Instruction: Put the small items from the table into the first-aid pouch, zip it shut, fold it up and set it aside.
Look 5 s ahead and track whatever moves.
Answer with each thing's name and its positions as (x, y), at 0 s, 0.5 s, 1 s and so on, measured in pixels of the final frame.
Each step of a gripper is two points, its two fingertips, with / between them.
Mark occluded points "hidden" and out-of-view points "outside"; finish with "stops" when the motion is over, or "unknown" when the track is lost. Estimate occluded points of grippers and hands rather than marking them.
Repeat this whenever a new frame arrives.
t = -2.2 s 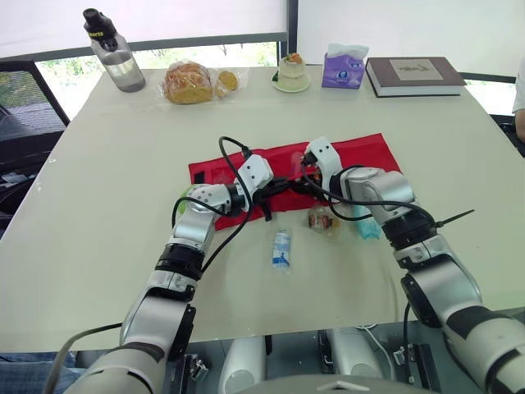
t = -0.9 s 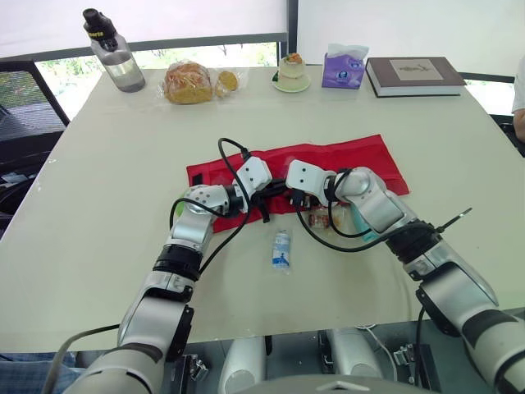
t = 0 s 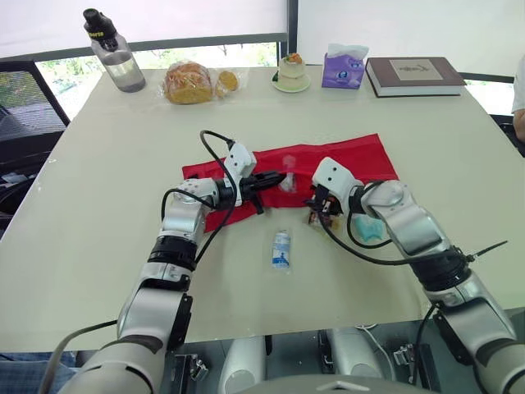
blue and white bandage roll: (281, 250) (282, 250) (283, 250) (284, 249) (285, 249) (286, 249) (287, 251) (326, 234) (408, 196) (446, 216) (427, 206)
left gripper: (286, 173)/(286, 176) (281, 174)/(281, 176) (277, 176)/(277, 179) (275, 178)/(275, 180) (275, 177)/(275, 179) (276, 178)/(276, 181) (276, 178)/(276, 181) (278, 179)/(278, 182) (280, 180)/(280, 182) stops
right gripper: (311, 188)/(304, 202) (343, 174)/(333, 187) (407, 189)/(393, 229) (419, 193)/(409, 239) (332, 213)/(327, 258) (285, 220)/(298, 257) (278, 232)/(294, 252) (328, 226)/(330, 231) (413, 196)/(408, 206) (445, 216)/(425, 235) (440, 212)/(421, 224)

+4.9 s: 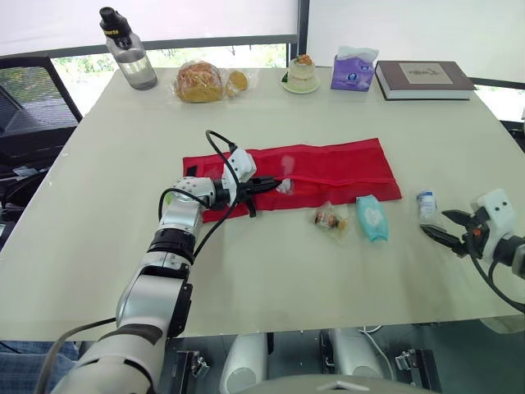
clear plastic packet: (286, 175) (286, 175) (286, 175) (288, 175) (294, 174) (291, 173) (285, 173) (281, 174) (277, 173) (273, 172) (270, 170)
blue and white bandage roll: (427, 207) (427, 204) (415, 200) (340, 197) (311, 189) (303, 180) (297, 177) (293, 176) (291, 176) (289, 174) (287, 173)
left gripper: (282, 181)/(282, 183) (282, 180)/(282, 183) (281, 180)/(281, 182) (284, 178)/(284, 181) (293, 183)/(293, 185) (296, 188)/(296, 190) (295, 190)/(295, 192) (295, 189)/(295, 192) (290, 186)/(290, 189) (284, 183)/(284, 185) (279, 180)/(279, 182)
right gripper: (441, 213)/(420, 226) (436, 211)/(424, 218) (422, 208)/(418, 211) (351, 202)/(348, 207) (320, 193)/(317, 197) (308, 184)/(305, 188) (297, 181)/(295, 186) (293, 181)/(290, 187) (342, 182)/(334, 196) (403, 183)/(389, 207) (464, 184)/(444, 218)

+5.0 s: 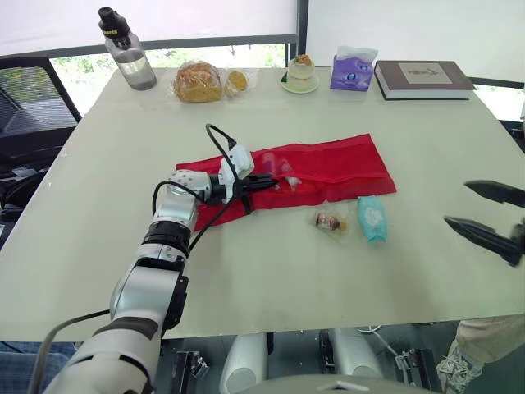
red first-aid pouch: (279, 178) (278, 178) (279, 178) (281, 178) (284, 180) (287, 181) (288, 183) (287, 184) (291, 187) stops
clear plastic packet: (270, 170) (269, 170) (271, 169) (273, 169) (276, 170) (279, 171) (280, 173) (281, 175) (284, 176) stops
blue and white bandage roll: (287, 173) (287, 173) (288, 172) (290, 172) (293, 172) (296, 173) (297, 174) stops
small brown item in clear wrapper: (331, 222) (331, 222) (332, 222) (329, 217) (324, 208) (319, 200) (321, 193) (325, 188) (311, 181) (308, 173) (309, 172)
left gripper: (279, 180)/(279, 182) (278, 181)/(278, 183) (279, 180)/(279, 182) (282, 180)/(282, 182) (285, 181)/(285, 184) (288, 183)/(288, 185) (291, 185)/(291, 188) (293, 188)/(293, 190) (298, 192)/(298, 195) stops
right gripper: (464, 184)/(444, 218) (452, 193)/(439, 233) (379, 203)/(369, 241) (345, 204)/(336, 234) (336, 203)/(330, 221) (328, 201)/(324, 209) (328, 196)/(325, 200) (331, 189)/(327, 193) (312, 186)/(308, 190) (307, 178)/(304, 184) (313, 180)/(300, 193)

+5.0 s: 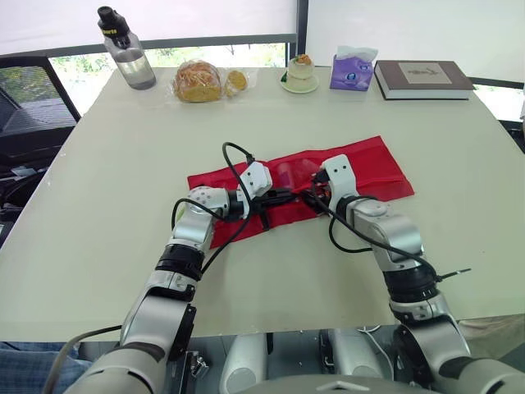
red first-aid pouch: (292, 189) (287, 188) (269, 185) (260, 184) (250, 183) (249, 183) (249, 183) (249, 183) (253, 182) (255, 182) (259, 181)
clear plastic packet: (285, 178) (280, 178) (258, 176) (248, 174) (238, 172) (239, 172) (239, 172) (239, 171) (242, 171) (243, 171) (247, 172)
blue and white bandage roll: (299, 176) (293, 177) (272, 176) (262, 174) (253, 172) (253, 172) (253, 172) hidden hidden hidden hidden
small brown item in clear wrapper: (309, 172) (305, 171) (284, 171) (275, 169) (267, 167) (265, 167) (265, 167) (265, 167) (268, 167) (270, 167) (273, 166)
teal wipes pack: hidden hidden (372, 222) (371, 222) (371, 222) (371, 222) (371, 222) (369, 222) (370, 221) (367, 216) (358, 198)
left gripper: (299, 195)/(299, 197) (291, 194)/(291, 196) (262, 193)/(262, 195) (260, 174)/(265, 192) (258, 156)/(268, 189) (312, 162)/(320, 195) (319, 167)/(326, 195) (327, 177)/(328, 182) (333, 180)/(333, 183) (334, 181)/(334, 183) (338, 179)/(338, 182)
right gripper: (313, 180)/(300, 193) (340, 193)/(320, 212) (395, 195)/(372, 213) (411, 197)/(386, 222) (427, 199)/(399, 230) (429, 199)/(399, 229) (420, 202)/(390, 237) (410, 201)/(384, 233) (385, 211)/(372, 239) (377, 217)/(374, 226) (365, 202)/(361, 207)

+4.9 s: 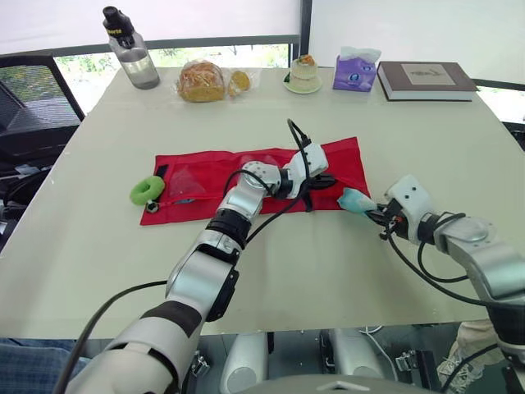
red first-aid pouch: (258, 181) (264, 182) (267, 184) (268, 185) (269, 185) (271, 186) (272, 186) (273, 187) (296, 190) (359, 199) (360, 199)
clear plastic packet: (246, 172) (251, 172) (255, 174) (255, 174) (257, 175) (259, 175) (259, 176) (260, 177) (283, 180) (343, 188) (344, 188)
blue and white bandage roll: hidden hidden hidden hidden hidden hidden hidden (278, 177) (301, 180) (361, 188) (361, 188)
small brown item in clear wrapper: (272, 167) (277, 166) (281, 168) (281, 169) (283, 170) (285, 170) (287, 171) (289, 172) (312, 175) (371, 183) (371, 183)
teal wipes pack: (360, 203) (351, 183) (349, 175) (349, 175) (349, 170) (349, 168) (349, 169) (350, 170) (373, 174) (436, 181) (437, 182)
left gripper: (336, 179)/(336, 181) (346, 179)/(346, 181) (351, 176)/(351, 178) (351, 176)/(351, 178) (352, 177)/(352, 179) (355, 174)/(359, 182) (311, 175)/(317, 198) (250, 180)/(255, 219) (243, 182)/(249, 226) (239, 190)/(248, 230) (232, 224)/(249, 241)
right gripper: (368, 206)/(365, 212) (352, 186)/(349, 191) (348, 178)/(343, 185) (356, 191)/(342, 200) (348, 181)/(340, 187) (359, 180)/(350, 187) (376, 189)/(360, 198) (387, 201)/(367, 210) (407, 206)/(404, 209) (475, 203)/(465, 211) (447, 185)/(419, 211)

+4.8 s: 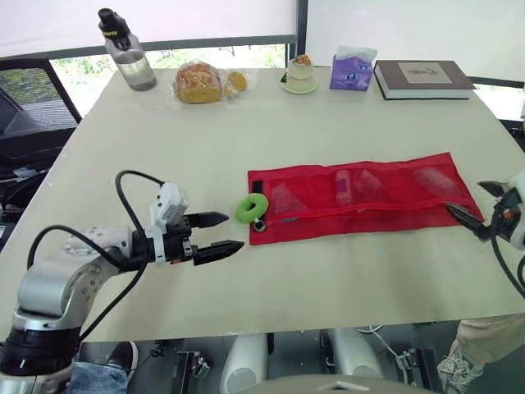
red first-aid pouch: (360, 199) (361, 199) (363, 200) (369, 201) (372, 202) (371, 202) (370, 203) (371, 202) (377, 202) stops
clear plastic packet: (343, 188) (345, 188) (345, 188) (351, 188) (354, 189) (354, 189) (354, 190) (354, 189) (360, 189) stops
blue and white bandage roll: (361, 188) (362, 188) (363, 188) (368, 188) (371, 189) (371, 189) (371, 189) (372, 188) (377, 189) stops
small brown item in clear wrapper: (371, 183) (372, 183) (373, 183) (378, 183) (381, 184) (381, 184) (381, 184) (381, 183) (387, 184) stops
teal wipes pack: (436, 181) (438, 182) (439, 183) (443, 184) (445, 184) (445, 184) (445, 184) (446, 184) (451, 185) stops
left gripper: (229, 218)/(244, 244) (238, 234)/(256, 237) (262, 232)/(267, 225) (262, 234)/(264, 231) (263, 234)/(266, 231) (267, 233)/(272, 229) (271, 232)/(278, 227) (271, 233)/(280, 225) (275, 235)/(287, 222) (278, 237)/(293, 219) (287, 241)/(304, 222)
right gripper: (477, 183)/(446, 205) (402, 187)/(379, 219) (372, 181)/(352, 218) (358, 195)/(340, 238) (355, 193)/(336, 236) (357, 191)/(337, 235) (360, 189)/(339, 233) (359, 190)/(338, 233) (357, 191)/(336, 234) (355, 192)/(335, 236) (352, 193)/(332, 235)

